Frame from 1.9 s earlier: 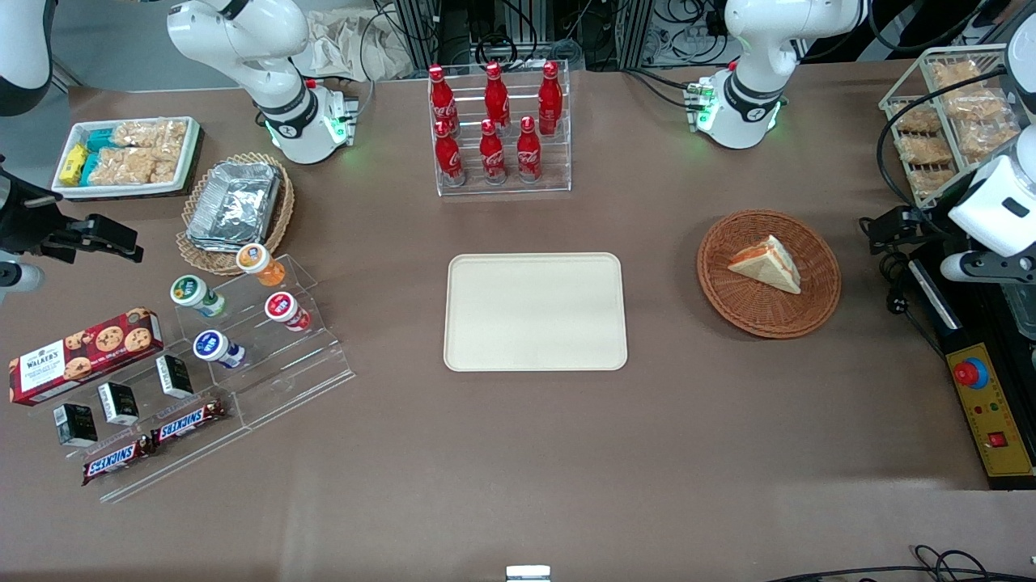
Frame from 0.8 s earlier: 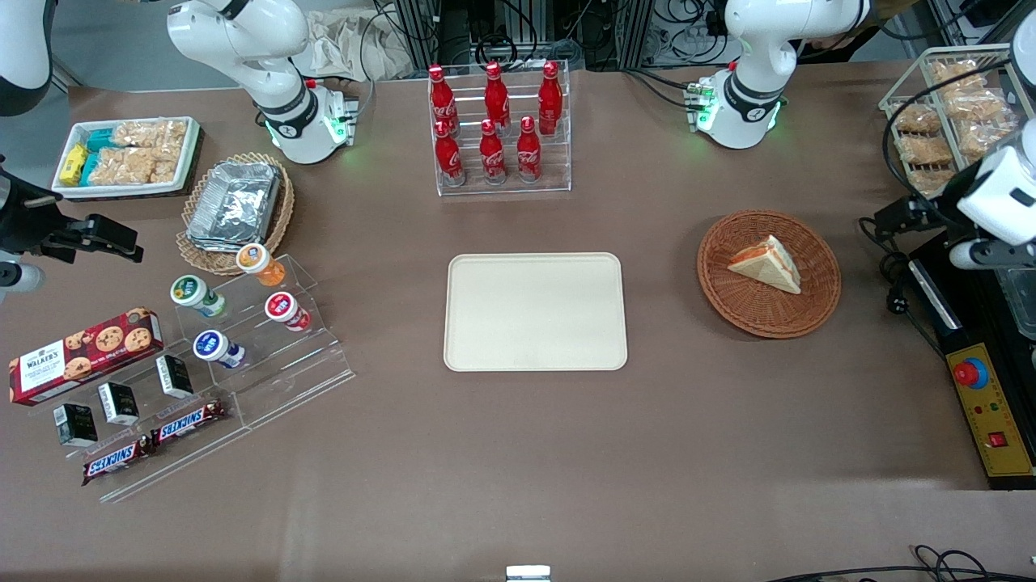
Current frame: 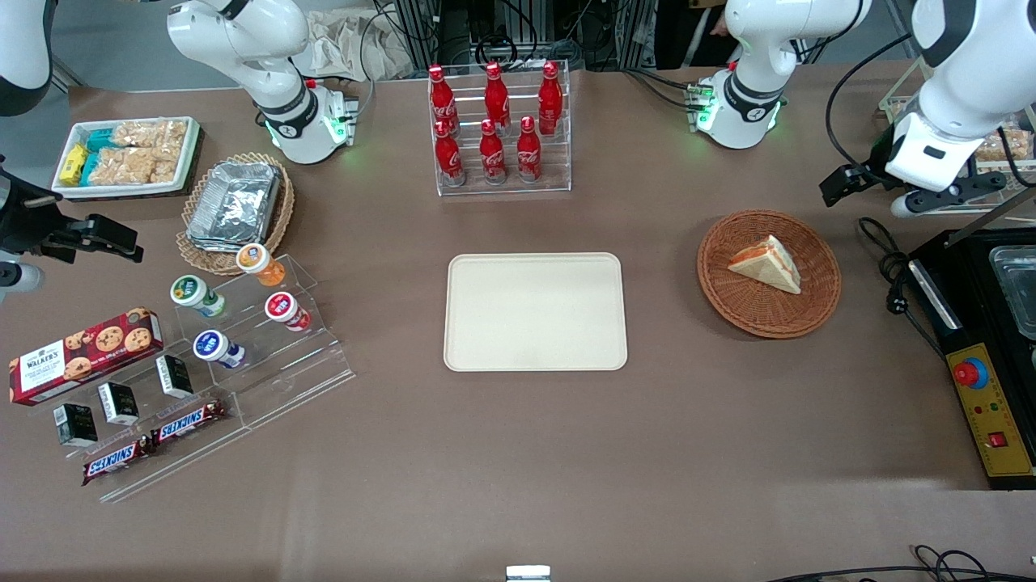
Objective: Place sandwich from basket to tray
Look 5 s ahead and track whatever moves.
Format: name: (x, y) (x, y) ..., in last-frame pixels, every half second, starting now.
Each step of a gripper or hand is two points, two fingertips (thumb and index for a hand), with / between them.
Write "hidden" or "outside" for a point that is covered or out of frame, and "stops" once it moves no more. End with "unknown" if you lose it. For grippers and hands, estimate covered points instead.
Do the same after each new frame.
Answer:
triangular sandwich: (767, 265) (767, 265) (767, 265) (767, 265) (767, 265) (767, 265) (767, 265) (767, 265) (778, 261) (795, 255) (797, 255)
hand on the left: outside outside (518, 45)/(523, 54) (421, 39)/(415, 50) (450, 30)/(443, 42) (498, 17)/(490, 27) outside outside outside outside outside
hand on the right: outside outside outside (560, 16)/(567, 26) outside (584, 3)/(592, 10) (588, 9)/(598, 16) (592, 15)/(603, 22) outside outside outside
gripper: (827, 203)/(879, 187) (805, 229)/(842, 201) (779, 257)/(805, 224) (765, 261)/(784, 225) (764, 277)/(773, 239) (758, 272)/(768, 235) (757, 275)/(768, 237) (760, 270)/(767, 246) (765, 263)/(769, 250) (788, 255)/(792, 240) (799, 253)/(807, 238)

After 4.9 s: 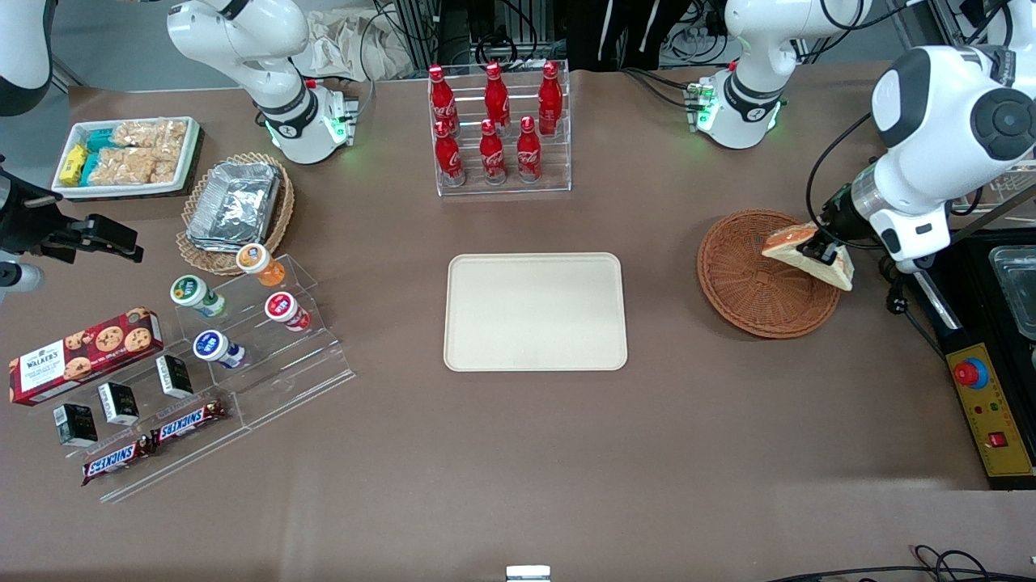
triangular sandwich: (813, 254) (756, 257) (693, 264) (643, 280) (623, 297) (610, 304) stops
gripper: (804, 253)/(811, 237) (762, 248)/(776, 237) (674, 243)/(693, 237) (629, 257)/(647, 255) (618, 275)/(635, 275) (601, 282)/(618, 282) (603, 287)/(620, 288) (596, 290)/(624, 290) (591, 298)/(634, 296) (607, 292)/(655, 286) (674, 282)/(727, 279)

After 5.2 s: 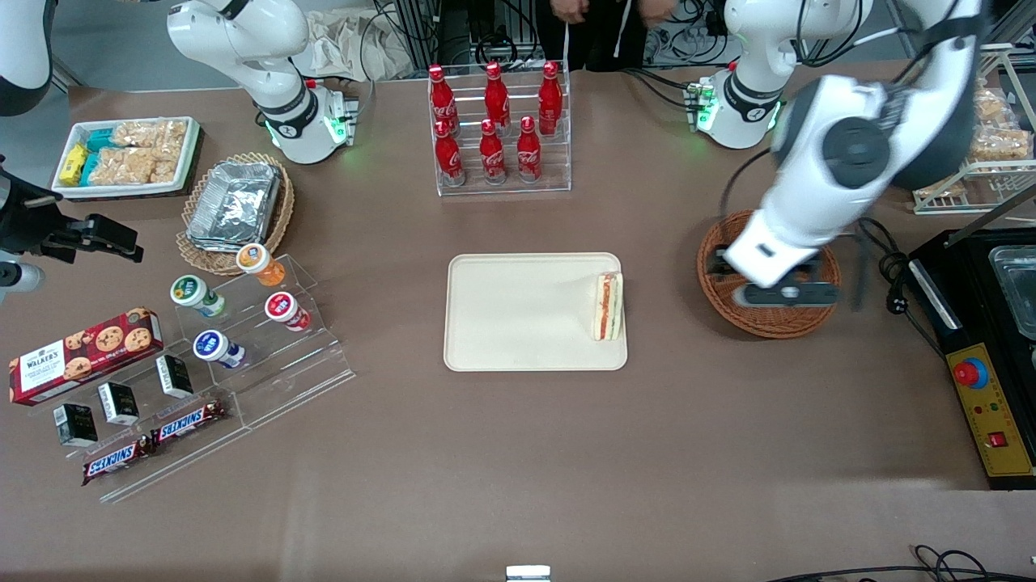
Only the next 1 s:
hand on the right: (644, 15)/(652, 24) outside (698, 5)/(706, 11)
gripper: (719, 278)/(774, 277) (811, 270)/(870, 268) (840, 260)/(904, 257)

